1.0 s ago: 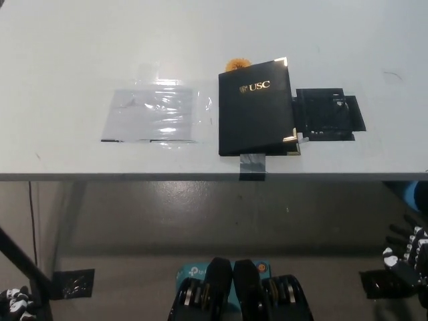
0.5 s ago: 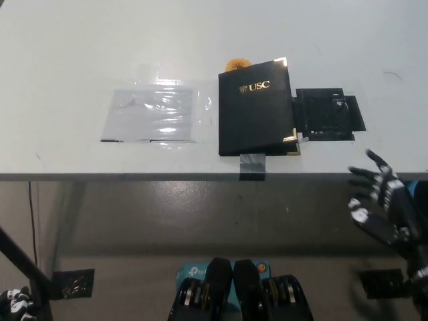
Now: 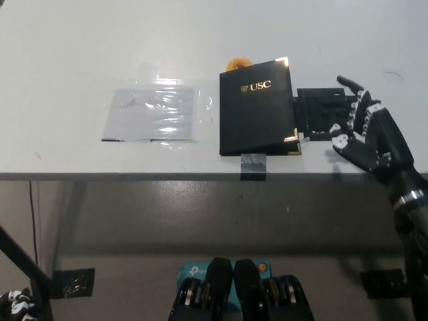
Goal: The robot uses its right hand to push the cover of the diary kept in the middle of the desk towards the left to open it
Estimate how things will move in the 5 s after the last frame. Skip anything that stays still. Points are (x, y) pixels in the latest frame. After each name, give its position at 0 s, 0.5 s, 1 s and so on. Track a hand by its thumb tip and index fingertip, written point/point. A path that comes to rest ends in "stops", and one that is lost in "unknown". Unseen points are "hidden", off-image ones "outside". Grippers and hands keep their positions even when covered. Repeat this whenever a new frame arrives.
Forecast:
black USC diary: (258, 110) (258, 110) (258, 110) (253, 109) (249, 108) (242, 108) (232, 110) (221, 111) (222, 108) (217, 114) (215, 116)
left hand: (27, 290)/(36, 307) (28, 292)/(37, 309) (29, 292)/(38, 308) (31, 294)/(48, 308) (37, 292)/(56, 305) (41, 290)/(60, 304) (44, 291)/(63, 304) (50, 292)/(67, 305) (52, 292)/(70, 305) (56, 291)/(73, 304) (71, 298)/(68, 312)
right hand: (334, 127)/(338, 78) (327, 107)/(368, 80) (310, 116)/(340, 109) (295, 119)/(322, 121) (259, 119)/(290, 120) (240, 121)/(276, 119) (206, 119)/(244, 108) (153, 115)/(193, 88) (137, 116)/(182, 82) (167, 140)/(208, 99) (157, 176)/(183, 118)

